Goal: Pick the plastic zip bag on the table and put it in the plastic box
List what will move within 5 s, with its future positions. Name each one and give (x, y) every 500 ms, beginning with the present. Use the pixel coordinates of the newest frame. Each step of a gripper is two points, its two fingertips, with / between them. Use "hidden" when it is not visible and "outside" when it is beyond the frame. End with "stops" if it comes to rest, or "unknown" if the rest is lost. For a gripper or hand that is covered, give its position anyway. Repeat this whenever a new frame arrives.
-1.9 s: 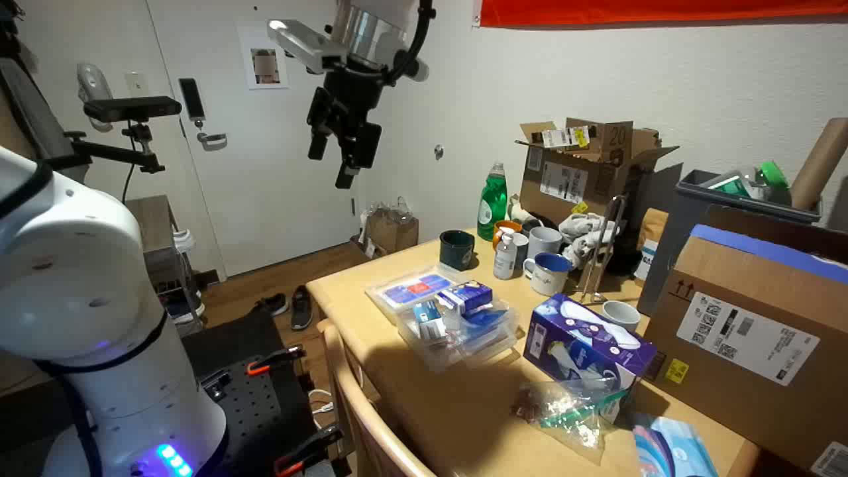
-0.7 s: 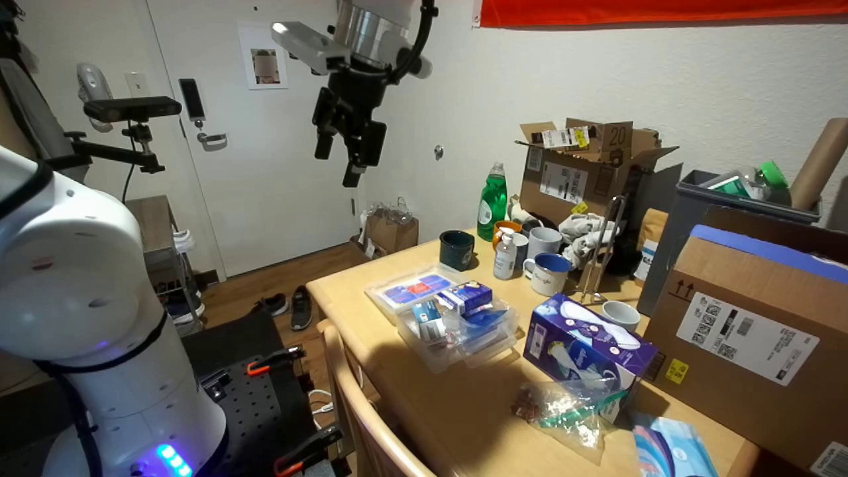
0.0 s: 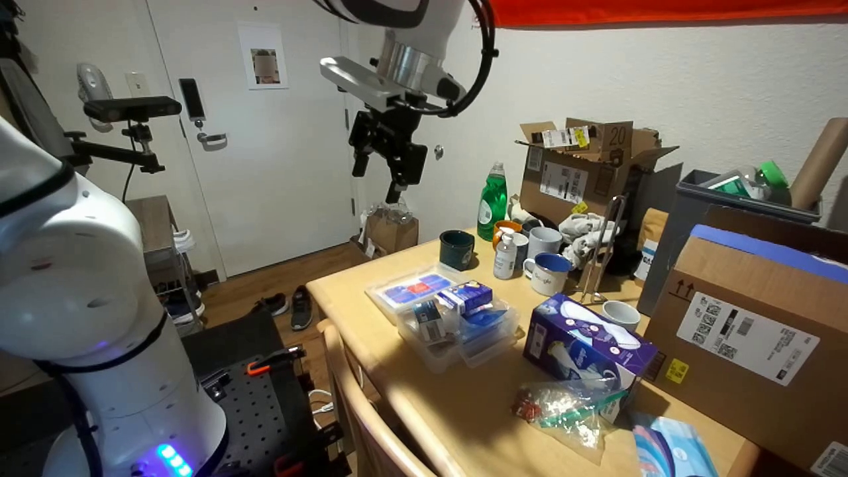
gripper: (392, 202)/(361, 178) (434, 227)/(403, 203) (456, 258)/(423, 230) (458, 258)/(425, 231) (480, 276)/(445, 250) (501, 319)/(468, 286) (533, 353)/(499, 317) (553, 390)/(520, 350) (573, 407)/(541, 368) (567, 421)/(541, 382) (558, 419)/(547, 403)

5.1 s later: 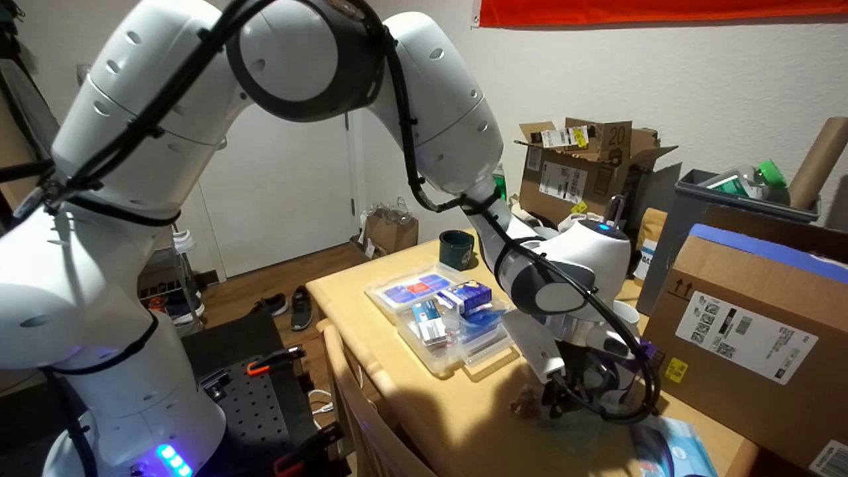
clear plastic zip bag: (570, 413) (581, 396) (591, 378) (599, 358) (553, 307) (511, 263) (479, 248) (467, 246) (483, 262) (501, 273) (506, 285)
gripper: (557, 417)/(549, 404) (553, 406)/(552, 405) (564, 387)/(564, 387) (576, 349)/(575, 348) (538, 304)/(537, 304) (487, 257)/(486, 257) (452, 237)/(452, 237) (450, 242)/(449, 241) (459, 255)/(459, 255) (480, 264)/(480, 264) (483, 284)/(483, 284)

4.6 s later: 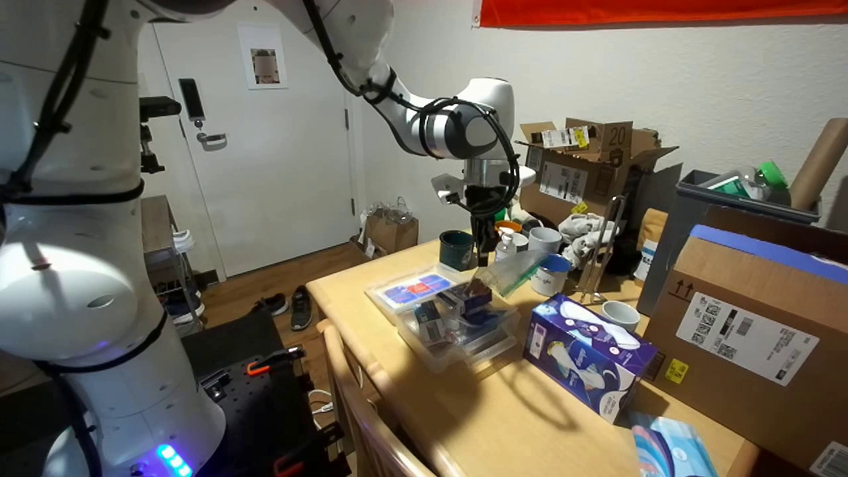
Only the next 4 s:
clear plastic zip bag: (505, 276) (506, 287) (507, 298) (495, 298) stops
gripper: (483, 265)/(483, 265) (485, 288)/(485, 288) (490, 289)/(489, 289) (476, 293)/(476, 293) (474, 292)/(471, 285) (471, 251)/(458, 237) (446, 237)/(422, 222) (436, 238)/(406, 222) (432, 237)/(400, 222)

